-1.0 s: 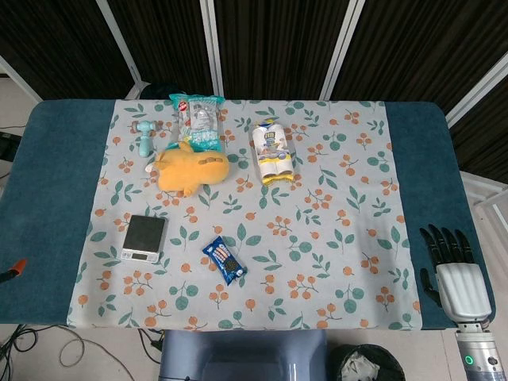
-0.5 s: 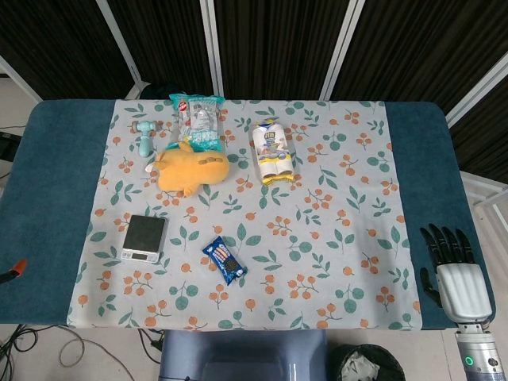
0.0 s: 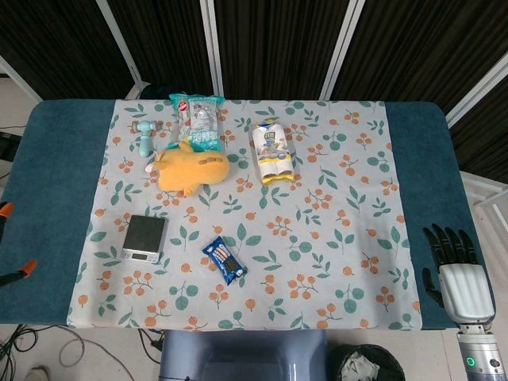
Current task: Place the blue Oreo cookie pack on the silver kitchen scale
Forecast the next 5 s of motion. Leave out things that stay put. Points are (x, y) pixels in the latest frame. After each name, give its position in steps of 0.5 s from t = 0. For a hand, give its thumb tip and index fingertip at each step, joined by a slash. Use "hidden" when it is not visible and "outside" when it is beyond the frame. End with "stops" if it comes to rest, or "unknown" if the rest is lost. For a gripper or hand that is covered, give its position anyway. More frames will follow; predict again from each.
blue Oreo cookie pack: (224, 260) (224, 260) (224, 260) (224, 260) (224, 260) (224, 260) (217, 252) (181, 237) (140, 227) (136, 228) (137, 230)
left robot hand: (36, 261)/(13, 204) (110, 248)/(126, 196) (166, 259)/(199, 217) (203, 270)/(237, 237) (217, 272)/(247, 246) (220, 270)/(244, 253) (216, 266)/(237, 248) (181, 253)/(199, 229) (140, 242)/(154, 215) stops

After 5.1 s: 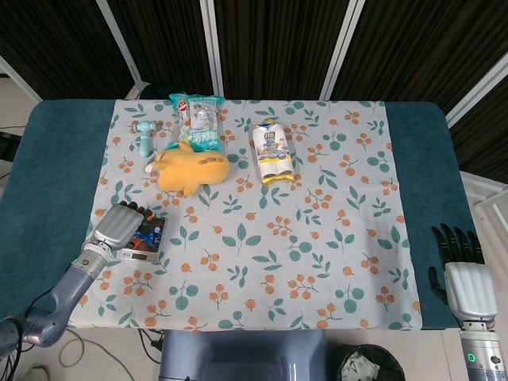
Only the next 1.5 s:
left robot hand: (140, 240)/(152, 216) (138, 246)/(152, 210) (139, 240)/(156, 189) (68, 250)/(68, 191)

